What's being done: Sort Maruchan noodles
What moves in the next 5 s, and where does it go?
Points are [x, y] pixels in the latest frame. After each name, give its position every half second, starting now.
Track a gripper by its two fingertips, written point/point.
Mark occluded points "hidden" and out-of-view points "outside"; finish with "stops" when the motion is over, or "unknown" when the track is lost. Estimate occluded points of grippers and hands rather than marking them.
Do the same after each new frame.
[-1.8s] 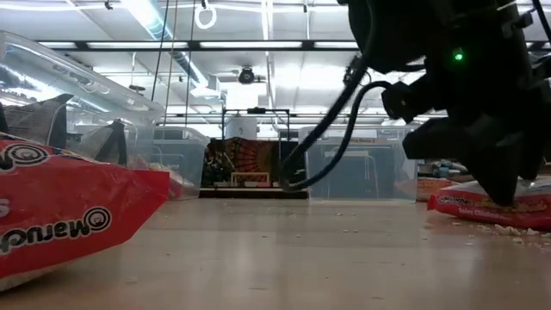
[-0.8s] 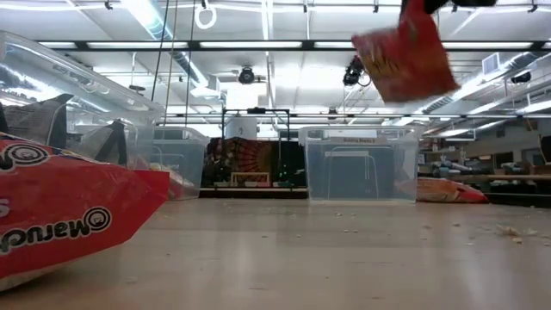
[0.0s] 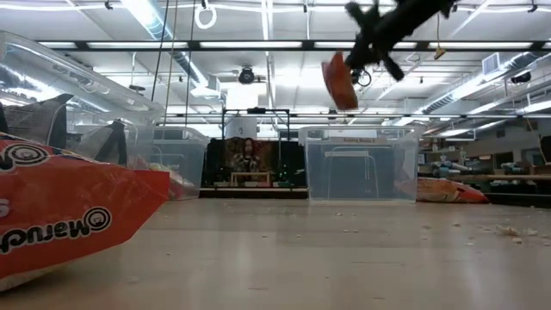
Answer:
red Maruchan noodle packet: [339, 82] [325, 145] [301, 165] [293, 173] [294, 174] [294, 174] [294, 174] [294, 174] [290, 174] stops
orange Maruchan noodle packet: [441, 190] [441, 190] [441, 190] [441, 190] [441, 190] [441, 190] [441, 190] [441, 190] [441, 191] [439, 189] [437, 171]
clear plastic bin with label: [361, 164] [361, 164] [339, 162] [331, 163] stops
robot's right gripper: [338, 71]/[338, 71] [321, 134]/[321, 134] [303, 164]/[303, 165] [292, 151]/[299, 160] [293, 88]/[302, 100] [383, 73]/[400, 82] [423, 117]/[434, 113] [415, 155]/[423, 147] [435, 184]/[437, 174] [439, 192]/[440, 189] [439, 156]/[439, 156]

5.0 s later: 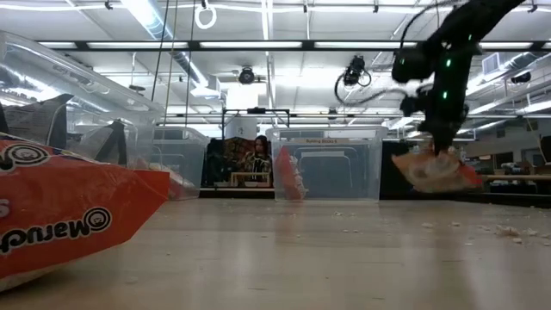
orange Maruchan noodle packet: [437, 171] [405, 86] [369, 112] [322, 186] [321, 186] [319, 189] [300, 158] [273, 51] [281, 44] [300, 74] [341, 127]
robot's right gripper: [439, 156]/[439, 156] [414, 71]/[414, 71] [377, 86]/[377, 87] [353, 130]/[352, 134] [321, 141]/[327, 156] [335, 195]/[337, 211] [308, 149]/[308, 150] [289, 55]/[289, 57] [294, 46]/[295, 47] [305, 72]/[306, 72] [346, 127]/[347, 127]

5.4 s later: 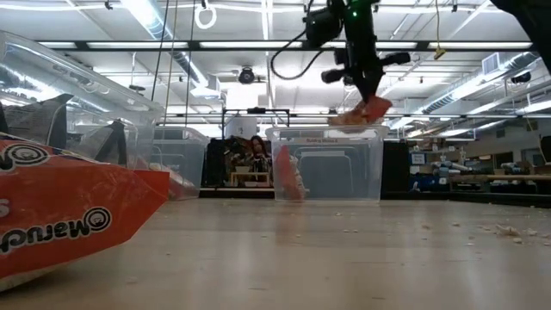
red Maruchan noodle packet: [289, 174] [289, 174] [292, 174] [293, 174] [295, 174] [257, 173] [263, 156] [270, 172] [271, 172] [270, 172] [267, 172]
orange Maruchan noodle packet: [360, 115] [356, 128] [358, 143] [343, 154] [328, 165] [294, 188] [295, 178] [313, 186] [317, 188] [316, 189] [311, 179]
clear plastic bin with label: [327, 164] [327, 164] [331, 164] [332, 164] [334, 164] [297, 162] [300, 155] [316, 161] [318, 161] [317, 161] [313, 161]
robot's left gripper: outside [232, 44]/[237, 35] [228, 79]/[233, 74] [205, 70]/[208, 65] [203, 61]/[207, 55] [200, 54]/[204, 47] [202, 69]/[207, 62] [202, 67]/[206, 61] [199, 67]/[204, 60] [198, 60]/[204, 52] [194, 56]/[198, 48]
robot's right gripper: [369, 107]/[370, 106] [361, 122]/[362, 121] [366, 131]/[367, 131] [363, 145]/[364, 144] [339, 156]/[341, 156] [307, 154]/[307, 154] [314, 165]/[322, 166] [336, 145]/[348, 143] [294, 153]/[310, 155] [308, 183]/[328, 183] [304, 189]/[314, 189]

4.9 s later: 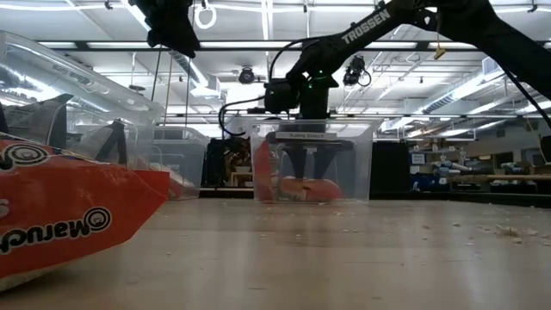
red Maruchan noodle packet: [264, 172] [276, 172] [281, 172] stops
orange Maruchan noodle packet: [309, 189] [318, 135] [314, 73] [331, 107] [362, 173] [372, 190] [373, 190] [383, 179] [312, 132] [323, 137] [334, 143]
robot's left gripper: [195, 59]/[200, 50] [193, 44]/[197, 34] outside outside outside outside outside outside outside outside outside
robot's right gripper: [300, 187]/[316, 188] [324, 151]/[325, 150] [309, 43]/[309, 44] [357, 114]/[357, 115] [367, 148]/[364, 150] [356, 120]/[356, 132] [349, 174]/[355, 194] [372, 200]/[372, 210] [309, 106]/[309, 106] [322, 62]/[324, 62] [341, 137]/[342, 136]

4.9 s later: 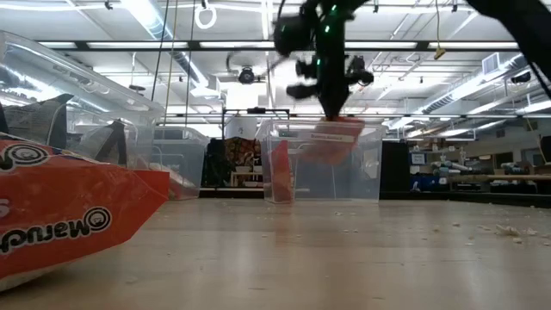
red Maruchan noodle packet: [281, 172] [287, 172] [292, 172] [297, 172] [301, 172] stops
orange Maruchan noodle packet: [331, 140] [346, 152] [360, 163] [366, 169] [369, 174] stops
clear plastic bin with label: [321, 162] [326, 162] [331, 162] [335, 162] [339, 162] stops
robot's left gripper: outside outside outside outside outside outside outside [148, 13]/outside [140, 31]/[127, 21] stops
robot's right gripper: [332, 123]/[333, 123] [360, 160]/[362, 158] [362, 146]/[363, 145] [368, 157]/[373, 153] [350, 139]/[358, 135] [323, 66]/[331, 64] outside outside outside outside outside

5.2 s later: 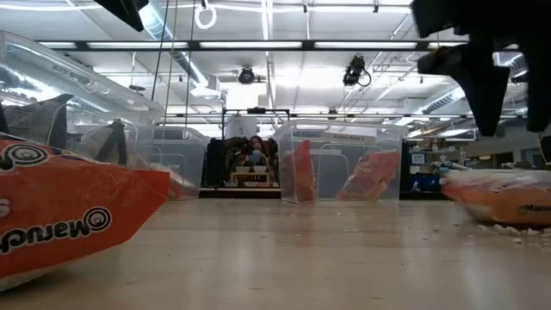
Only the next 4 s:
orange Maruchan noodle packet: [508, 197] [492, 197] [487, 196] [490, 197] [495, 197] [501, 198] [488, 177] [372, 94] [327, 88]
robot's left gripper: [142, 31]/[128, 21] [141, 32]/[128, 20] [140, 31]/[128, 18] [139, 31]/[129, 18] [139, 32]/[131, 17] [138, 32]/[130, 17] [138, 32]/[129, 17] [137, 33]/[131, 20] [153, 35]/[148, 32]
robot's right gripper: outside/[498, 135] [477, 70]/[454, 84] [471, 143]/[437, 155] [491, 179]/[459, 194] [484, 154]/[452, 172] [503, 182]/[466, 207] [485, 172]/[479, 177] [349, 56]/[349, 59] [336, 75]/[338, 76]

